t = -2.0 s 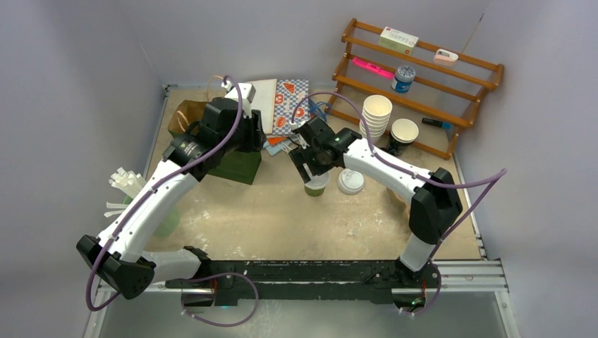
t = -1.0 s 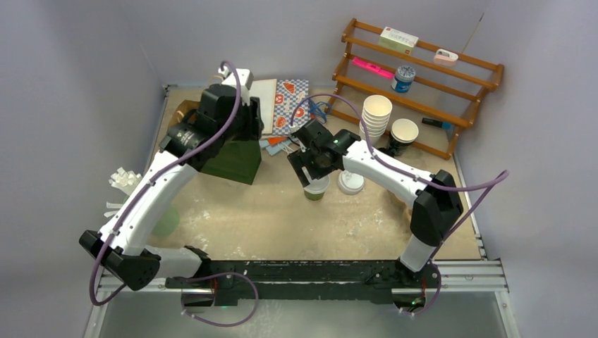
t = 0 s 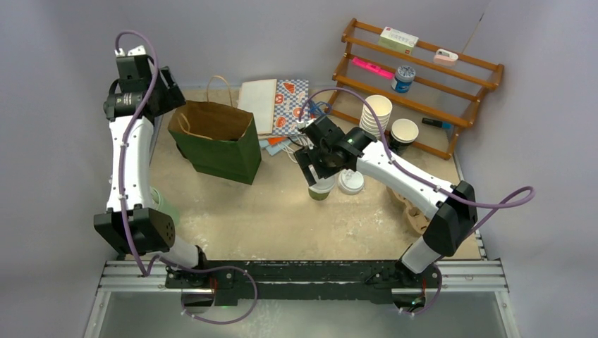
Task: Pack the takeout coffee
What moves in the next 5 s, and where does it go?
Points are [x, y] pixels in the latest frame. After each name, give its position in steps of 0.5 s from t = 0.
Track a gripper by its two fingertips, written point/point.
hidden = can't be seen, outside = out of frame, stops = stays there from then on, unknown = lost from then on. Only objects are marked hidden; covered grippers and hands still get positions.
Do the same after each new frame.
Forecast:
green paper bag: [216, 142] [229, 144] [239, 159] [249, 161] [267, 171] [270, 182] [274, 185] stops
green coffee cup with white lid: [320, 187] [320, 185] [334, 187] [341, 185] [337, 172] [338, 171] [345, 183] stops
coffee cup with black lid: hidden [244, 149] [248, 163] [254, 174] [273, 190] [282, 197] [286, 196] [287, 196] [287, 195] stops
robot's left gripper: [160, 109]/[181, 100] [198, 130]/[199, 129] [230, 129]/[231, 130] [237, 129]/[238, 129] [245, 141]/[247, 141] [233, 130]/[253, 127] [271, 100]/[278, 132] [318, 122]/[310, 156] [316, 149]/[305, 174] [314, 167]/[311, 172] [310, 163]/[310, 164]
robot's right gripper: [309, 181]/[330, 170] [308, 179]/[330, 168] [319, 182]/[341, 171] [328, 183]/[350, 172] [325, 169]/[349, 158] [327, 169]/[350, 159] [334, 179]/[358, 170] stops

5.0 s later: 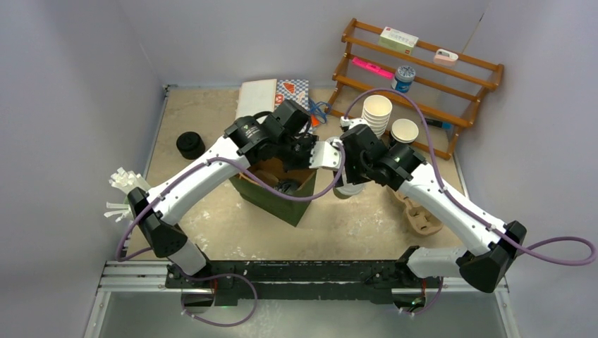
green paper bag: [275, 181] [280, 179] [289, 186] [280, 205] [276, 206] [275, 207] [275, 207] [279, 203] [287, 196] stops
green coffee cup with white lid: [348, 186] [346, 190] [348, 194] [348, 196] [346, 192] [345, 189] [345, 188] [346, 180] [348, 163] [326, 127] [287, 154]
coffee cup with black lid: [289, 191] [297, 173] [293, 181] [288, 201] [285, 201] [284, 202] [283, 201] [282, 197] [279, 191] stops
robot's left gripper: [310, 163]/[310, 164] [303, 138]/[304, 138] [291, 138]/[292, 138] [264, 155]/[277, 152] [256, 133]/[276, 142] [302, 136]/[301, 164] [301, 159]/[298, 169] [296, 146]/[297, 147] [285, 156]/[286, 156] [270, 145]/[275, 147] [252, 136]/[272, 142]
robot's right gripper: [336, 179]/[361, 173] [335, 184]/[360, 178] [338, 188]/[363, 183] [339, 189]/[363, 184] [337, 187]/[361, 181] [335, 181]/[359, 175] [335, 181]/[359, 175] [338, 179]/[362, 173] [340, 159]/[366, 154] [327, 118]/[352, 109] [292, 142]/[313, 128]

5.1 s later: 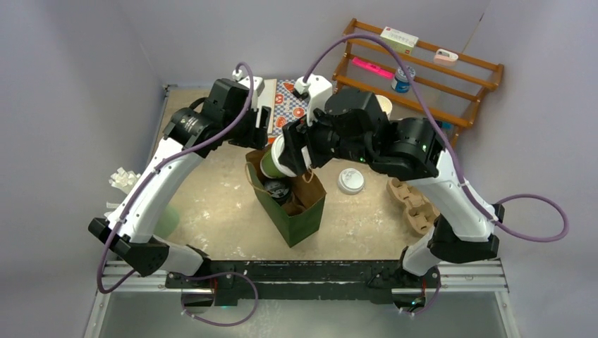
green paper bag: [287, 191] [287, 191] [287, 191] [290, 189] [292, 187] [295, 185] [299, 184] [304, 180] [311, 175] stops
green coffee cup with white lid: [281, 160] [285, 182] [290, 200] [297, 204] [303, 208] [309, 212] [310, 209] [312, 203] [316, 194] hidden hidden
robot's left gripper: [244, 135]/[266, 140] [243, 140]/[265, 145] [255, 140]/[268, 145] [264, 143]/[265, 143] [272, 140]/[273, 140] [281, 145]/[282, 146] [286, 146]/[286, 146] [291, 133]/[292, 134] [298, 131]/[298, 132] stops
robot's right gripper: [281, 156]/[303, 140] [280, 179]/[302, 164] [276, 194]/[297, 181] [283, 202]/[303, 190] [291, 204]/[310, 191] [300, 214]/[317, 198] [299, 206]/[315, 192] [301, 201]/[316, 186] [305, 193]/[321, 179] [303, 188]/[319, 174] [306, 185]/[322, 173]

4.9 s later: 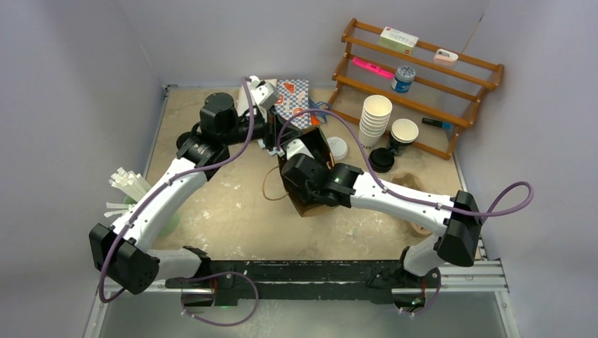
green paper bag: [309, 171] [309, 167] [309, 163] [310, 164] [313, 169] [316, 178] [315, 184] [315, 187] [317, 188] [317, 181] [314, 173]
green coffee cup with white lid: hidden hidden hidden [316, 186] [321, 193] [322, 204] [320, 204] [317, 203] [319, 202] [319, 196] [318, 188]
robot's right gripper: [305, 186]/[322, 173] [308, 183]/[324, 171] [306, 182]/[322, 169] [305, 184]/[320, 173] [309, 193]/[326, 181] [311, 205]/[327, 193] [307, 205]/[322, 193] [302, 202]/[317, 191] [305, 203]/[320, 191] [307, 199]/[331, 182] [309, 191]/[332, 175]

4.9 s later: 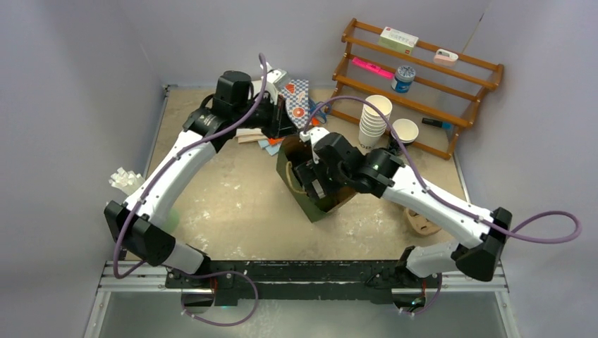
green paper bag: [315, 175] [308, 161] [312, 169] [309, 165] [309, 165] [310, 165] [311, 164] [311, 163] [310, 164] [308, 165] [302, 161]
green coffee cup with white lid: [319, 190] [315, 178] [311, 181] hidden hidden hidden hidden hidden hidden hidden [309, 172]
robot's right gripper: [307, 192]/[331, 176] [307, 185]/[323, 173] [305, 175]/[310, 172] [312, 182]/[312, 182] [324, 185]/[324, 185] [312, 169]/[312, 169] [313, 172]/[313, 172] [327, 183]/[327, 183] [329, 186]/[329, 186] [326, 183]/[326, 183] [324, 175]/[324, 175]

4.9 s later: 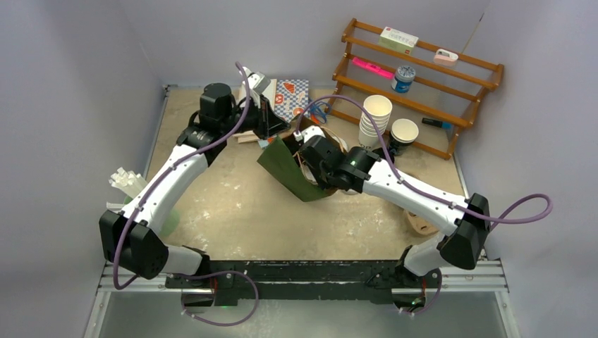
green paper bag: [303, 161] [296, 162] [290, 164] stops
robot's left gripper: [290, 125]/[291, 125] [273, 130]/[274, 130] [262, 138]/[263, 139] [243, 139]/[256, 142] [174, 136]/[201, 127] [139, 159]/[161, 147] [126, 163]/[141, 154] [127, 165]/[133, 161] [125, 169]/[133, 164] [128, 170]/[129, 170] [115, 156]/[116, 155]
robot's right gripper: [325, 176]/[325, 176] [319, 164]/[319, 164] [309, 142]/[310, 142] [314, 138]/[320, 135] [323, 132]/[345, 128] [336, 140]/[363, 138] [380, 156]/[409, 165] [374, 156]/[403, 166] [370, 156]/[397, 165] stops

